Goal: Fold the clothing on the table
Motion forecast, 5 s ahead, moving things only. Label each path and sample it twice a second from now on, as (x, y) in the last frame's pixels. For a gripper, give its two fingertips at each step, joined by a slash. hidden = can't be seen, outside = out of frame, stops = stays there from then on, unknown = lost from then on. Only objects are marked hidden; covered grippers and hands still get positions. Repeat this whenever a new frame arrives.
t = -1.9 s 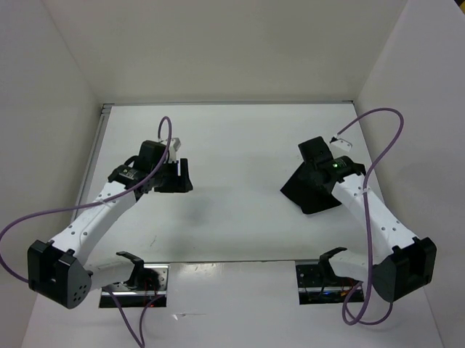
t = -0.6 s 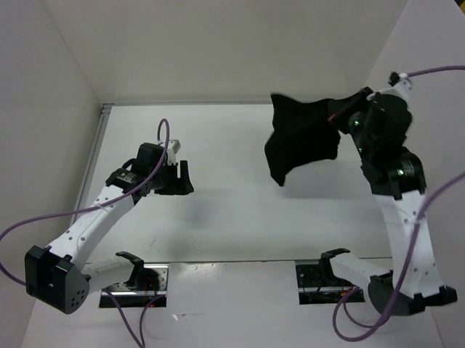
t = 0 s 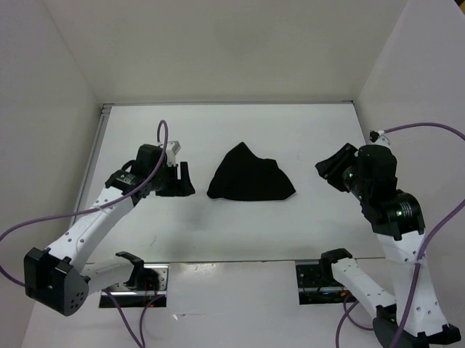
black skirt: (248, 178) (248, 178) (248, 178) (241, 168) (228, 187) (219, 209) (218, 207) (215, 204) (213, 200) (224, 179) (243, 171)
robot's left gripper: (178, 191)/(194, 191) (191, 188)/(202, 188) (202, 189)/(214, 189) (219, 176)/(219, 176) (232, 173)/(234, 174) (222, 186)/(231, 189) (211, 204)/(216, 205) (209, 197)/(212, 197) (192, 165)/(197, 164) (183, 169)/(189, 169) (187, 183)/(197, 182)
robot's right gripper: (317, 163)/(324, 168) (252, 168)/(260, 170) (239, 148)/(249, 149) (248, 146)/(258, 148) (269, 144)/(280, 148) (267, 166)/(278, 169) (238, 210)/(248, 209) (240, 222)/(240, 222) (221, 188)/(221, 188) (219, 148)/(219, 148) (266, 134)/(275, 137)

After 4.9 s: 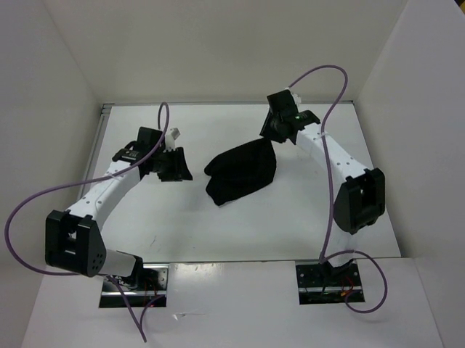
black skirt: (243, 170) (243, 171) (243, 172) (223, 178) (194, 200) (188, 201) (185, 198) (195, 189) (220, 169) (225, 177) (228, 188)
robot's left gripper: (183, 179)/(192, 178) (205, 197)/(212, 196) (214, 198)/(219, 196) (237, 174)/(237, 174) (208, 190)/(208, 190) (201, 179)/(201, 179) (199, 174)/(199, 174) (196, 174)/(196, 174) (199, 152)/(199, 152) (198, 142)/(198, 142) (197, 193)/(197, 193)
robot's right gripper: (263, 134)/(269, 136) (250, 140)/(261, 143) (256, 152)/(268, 154) (267, 151)/(279, 155) (269, 158)/(281, 161) (231, 196)/(241, 194) (217, 210)/(224, 208) (219, 210)/(219, 210) (247, 155)/(247, 155) (280, 138)/(280, 138) (284, 170)/(286, 170)

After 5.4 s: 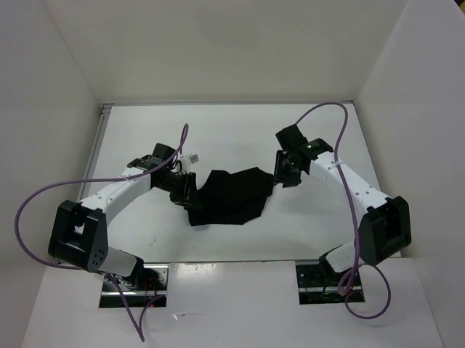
black skirt: (230, 198) (229, 198) (229, 196) (230, 192) (231, 188) (234, 166) (236, 156) (235, 194) (239, 189) (241, 185) (241, 182)
robot's left gripper: (199, 208)/(202, 207) (200, 202)/(204, 202) (191, 204)/(198, 204) (185, 209)/(194, 208) (197, 216)/(203, 215) (215, 152)/(215, 152) (206, 151)/(206, 151) (208, 164)/(208, 164) (199, 129)/(203, 122) (215, 173)/(219, 172) (219, 187)/(221, 187)
robot's right gripper: (275, 184)/(282, 186) (256, 211)/(263, 211) (258, 207)/(258, 207) (262, 195)/(262, 195) (262, 195)/(262, 195) (268, 154)/(268, 154) (281, 142)/(281, 142) (272, 168)/(272, 168) (275, 122)/(284, 126) (271, 171)/(271, 171) (253, 156)/(253, 156)

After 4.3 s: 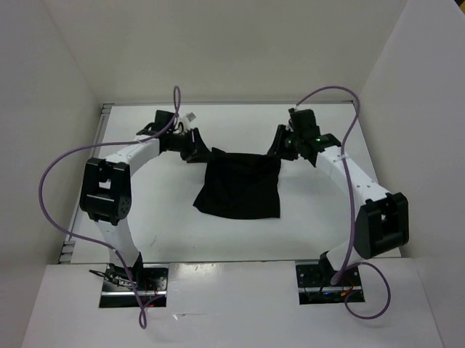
black skirt: (241, 186) (241, 183) (241, 180) (241, 177) (242, 178) (242, 174) (243, 170) (243, 170) (243, 170) (240, 172) (237, 175)
robot's left gripper: (209, 160)/(214, 157) (219, 191)/(221, 190) (215, 189)/(218, 189) (218, 175)/(219, 174) (221, 193)/(221, 193) (222, 194)/(222, 194) (222, 194)/(222, 194) (222, 194)/(222, 194) (222, 194)/(222, 194) (219, 195)/(219, 195) (210, 201)/(210, 201)
robot's right gripper: (268, 153)/(274, 154) (263, 176)/(263, 176) (261, 116)/(261, 116) (250, 159)/(250, 159) (232, 163)/(232, 163) (224, 134)/(224, 134) (248, 115)/(248, 115) (250, 163)/(250, 163) (239, 137)/(239, 137) (256, 126)/(260, 126) (266, 172)/(266, 172)

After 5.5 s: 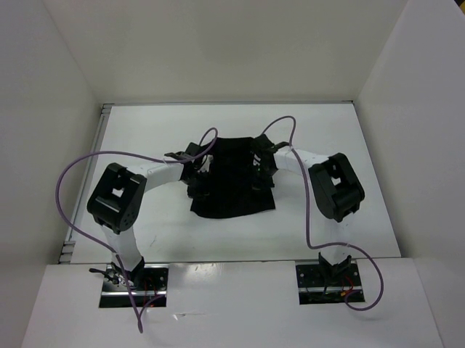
black skirt: (232, 179) (235, 200) (235, 200) (234, 205) (234, 201) (235, 191) (238, 180) stops
robot's left gripper: (209, 204)/(209, 204) (200, 197)/(206, 197) (213, 185)/(218, 184) (214, 197)/(218, 196) (213, 201)/(214, 201) (213, 204)/(213, 204) (214, 206)/(214, 206) (214, 206)/(214, 206) (212, 172)/(217, 171) (202, 145)/(210, 145) (209, 142)/(216, 143)
robot's right gripper: (253, 197)/(253, 197) (246, 204)/(251, 204) (240, 174)/(248, 171) (234, 185)/(242, 179) (242, 181)/(242, 181) (243, 161)/(243, 161) (240, 155)/(242, 154) (245, 136)/(247, 135) (277, 102)/(289, 103) (289, 130)/(304, 132) (288, 148)/(303, 150)

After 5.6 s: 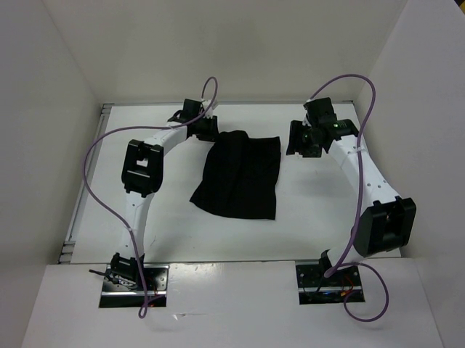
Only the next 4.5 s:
black skirt: (239, 177) (243, 184) (231, 177) (230, 180) (231, 181) (233, 183) (233, 183) (233, 183) (231, 173) (230, 123)
robot's left gripper: (217, 140)/(221, 140) (228, 148)/(228, 148) (205, 133)/(205, 133) (193, 149)/(193, 149) (193, 153)/(193, 153) (192, 155)/(192, 155) (192, 156)/(192, 156) (192, 156)/(192, 156) (187, 141)/(187, 141) (191, 88)/(191, 88)
robot's right gripper: (288, 153)/(302, 155) (289, 153)/(303, 155) (288, 155)/(301, 157) (275, 158)/(283, 159) (260, 150)/(266, 150) (252, 145)/(257, 145) (254, 140)/(259, 140) (250, 145)/(251, 145) (261, 133)/(261, 133) (274, 94)/(274, 94)

